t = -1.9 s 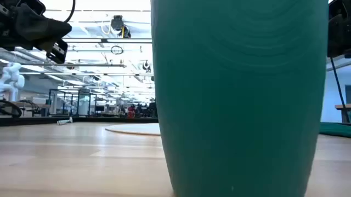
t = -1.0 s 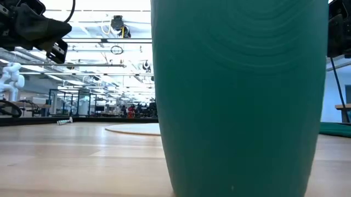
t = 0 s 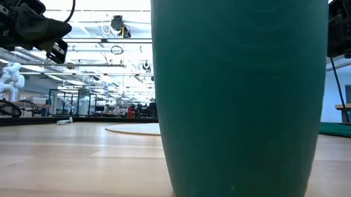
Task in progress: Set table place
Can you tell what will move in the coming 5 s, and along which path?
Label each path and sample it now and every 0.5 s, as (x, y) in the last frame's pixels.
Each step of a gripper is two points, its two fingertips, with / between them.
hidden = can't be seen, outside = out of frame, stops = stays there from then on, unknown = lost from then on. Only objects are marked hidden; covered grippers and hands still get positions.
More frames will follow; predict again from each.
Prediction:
robot's left gripper: (68, 27)/(68, 27) (69, 27)/(69, 27) (82, 11)/(82, 11) outside outside outside outside outside (127, 28)/(128, 25) (139, 95)/(131, 96) (137, 105)/(129, 103)
robot's right gripper: (287, 46)/(287, 46) (287, 46)/(287, 46) (286, 30)/(286, 30) outside outside outside outside outside outside outside outside

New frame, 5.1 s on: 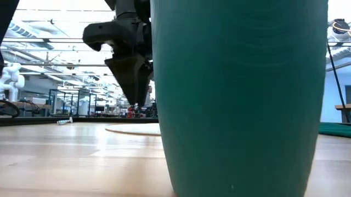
round woven placemat: (169, 129) (169, 129) (169, 129) (169, 129) (169, 129) (168, 129) (165, 117) (159, 108) (158, 114) (162, 130) (162, 134)
robot's left gripper: (143, 104)/(135, 102) (148, 114)/(139, 114) (148, 114)/(141, 114) (148, 116)/(142, 116) (148, 128)/(141, 129) (143, 142)/(142, 142) (153, 98)/(153, 98) (135, 90)/(135, 90) (134, 91)/(129, 88) (106, 77)/(96, 69) (44, 43)/(23, 25)

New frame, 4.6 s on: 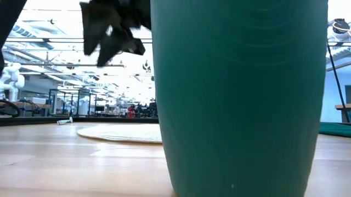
dark shallow plate: hidden hidden hidden hidden hidden hidden hidden (53, 44) (141, 62) (160, 102) (162, 115)
robot's left gripper: (97, 61)/(87, 51) (20, 54)/outside outside outside outside outside outside (27, 56)/(27, 56) (132, 70)/(132, 70) (138, 100)/(138, 100) (140, 108)/(141, 107)

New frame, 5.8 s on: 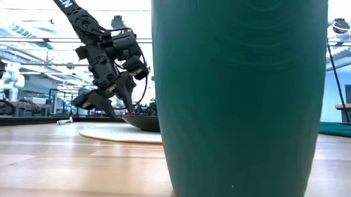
green cloth napkin: (329, 129) (329, 129) (329, 129) (329, 129) (329, 129) (329, 129) (329, 129) (329, 129) (329, 129) (326, 121) (310, 112)
robot's left gripper: (117, 119)/(129, 111) (120, 57)/(129, 47) (72, 64)/(83, 61) (101, 56)/(109, 50) (124, 23)/(124, 22) (128, 1)/(128, 1) (128, 10)/(128, 10) (128, 11)/(128, 11) (129, 14)/(129, 14) (125, 27)/(125, 27) (124, 30)/(124, 30)
robot's right gripper: outside outside outside (249, 4)/(249, 4) (257, 35)/(257, 35) (308, 74)/(308, 74) (307, 103)/(308, 103) (308, 125)/(304, 124) (318, 136)/(314, 135) (313, 121)/(313, 121) (280, 56)/(280, 56)

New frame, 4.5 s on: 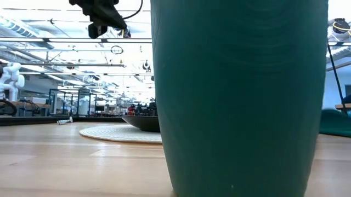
green cloth napkin: (326, 121) (310, 112) hidden (130, 61) (63, 69) (70, 92) (71, 108) (59, 125) stops
robot's left gripper: (125, 27)/(125, 27) (124, 30)/(124, 30) (108, 18)/(108, 18) (84, 17)/(84, 17) (79, 22)/(79, 22) (78, 23)/(78, 23) (78, 23)/(78, 23) (78, 23)/(78, 23) (87, 26)/(87, 26) (89, 42)/(89, 42) (77, 64)/(77, 64)
robot's right gripper: (313, 121)/(313, 121) (280, 56)/(280, 56) outside (161, 5)/(161, 5) (107, 15)/(107, 15) (105, 75)/(105, 75) (111, 83)/(112, 83) (134, 70)/(140, 70) (199, 1)/(199, 2) outside outside

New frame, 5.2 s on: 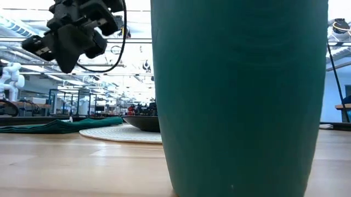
robot's left gripper: (67, 72)/(67, 72) (60, 112)/(73, 112) (48, 126)/(63, 126) (63, 128)/(76, 128) (64, 130)/(69, 131) (56, 132)/(68, 133) (57, 136)/(58, 136) (79, 118)/(79, 118) (85, 118)/(86, 118) (79, 117)/(94, 116) (64, 80)/(66, 80)
robot's right gripper: outside (282, 1)/(282, 1) (283, 1)/(283, 1) (283, 1)/(283, 1) outside stops

